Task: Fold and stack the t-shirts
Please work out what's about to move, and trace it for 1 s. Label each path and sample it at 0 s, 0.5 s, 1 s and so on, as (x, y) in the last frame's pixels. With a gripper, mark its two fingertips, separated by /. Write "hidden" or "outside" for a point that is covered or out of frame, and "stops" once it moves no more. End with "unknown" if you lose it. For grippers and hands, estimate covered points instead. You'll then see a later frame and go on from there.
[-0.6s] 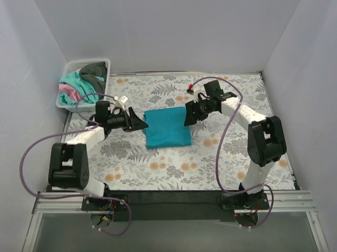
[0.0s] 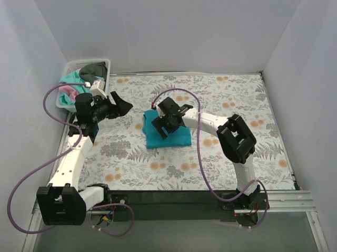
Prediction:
folded teal t-shirt: (167, 128) (191, 119) (232, 98)
robot's right gripper: (163, 135)/(174, 127) (189, 126)/(201, 119) (230, 106)/(241, 100)

